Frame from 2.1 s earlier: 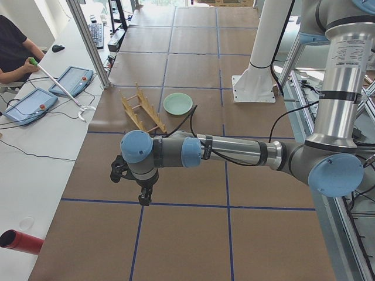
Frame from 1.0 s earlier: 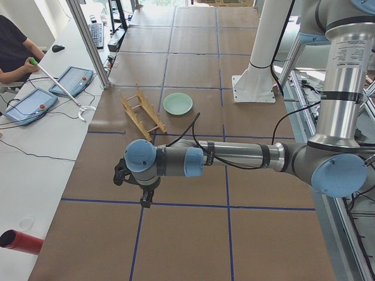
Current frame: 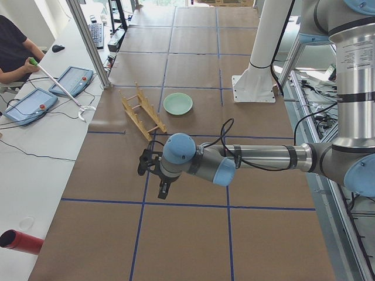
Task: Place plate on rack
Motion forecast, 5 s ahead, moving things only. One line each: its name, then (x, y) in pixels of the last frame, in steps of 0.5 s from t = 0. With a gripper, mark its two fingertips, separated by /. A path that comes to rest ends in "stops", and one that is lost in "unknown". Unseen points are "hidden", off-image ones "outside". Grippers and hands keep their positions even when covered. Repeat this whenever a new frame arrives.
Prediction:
light green plate: (178, 104) (178, 104) (178, 104) (178, 104) (178, 104) (178, 104) (178, 104) (178, 105) (174, 97) (168, 84) (160, 73)
robot's left gripper: (161, 192)/(167, 171) (155, 135)/(158, 118) (166, 97)/(164, 84) (175, 91)/(172, 81) (178, 93)/(177, 86) (176, 96)/(176, 90) (176, 98)/(176, 92) (176, 99)/(176, 94) (176, 97)/(176, 96) (169, 80)/(169, 80) (154, 55)/(154, 54)

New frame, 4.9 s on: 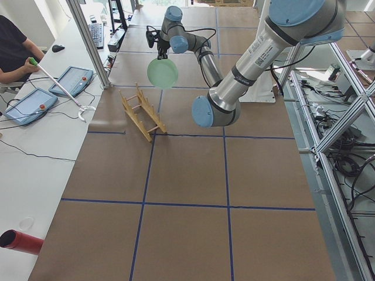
light green plate: (162, 73) (147, 74) (132, 74) (122, 75) (125, 78) (129, 81) (131, 84) (132, 89) stops
robot's left gripper: (157, 57)/(157, 57) (138, 47)/(137, 46) (124, 54)/(124, 53) (118, 61)/(118, 60) (120, 62)/(120, 61) (125, 64)/(124, 63) (129, 69)/(129, 69) (129, 74)/(129, 74) (129, 77)/(128, 77) (129, 80)/(128, 75) (128, 85)/(125, 69)

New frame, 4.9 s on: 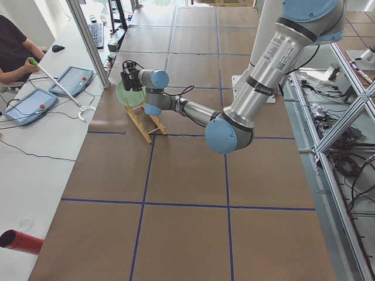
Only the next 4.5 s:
robot's left gripper: (129, 84)/(126, 69) (120, 101)/(119, 85) (113, 146)/(120, 130) (120, 192)/(127, 171) (157, 197)/(161, 176) (165, 203)/(169, 180) (163, 206)/(168, 183) (163, 207)/(168, 184) (164, 208)/(169, 185) (167, 210)/(171, 186)

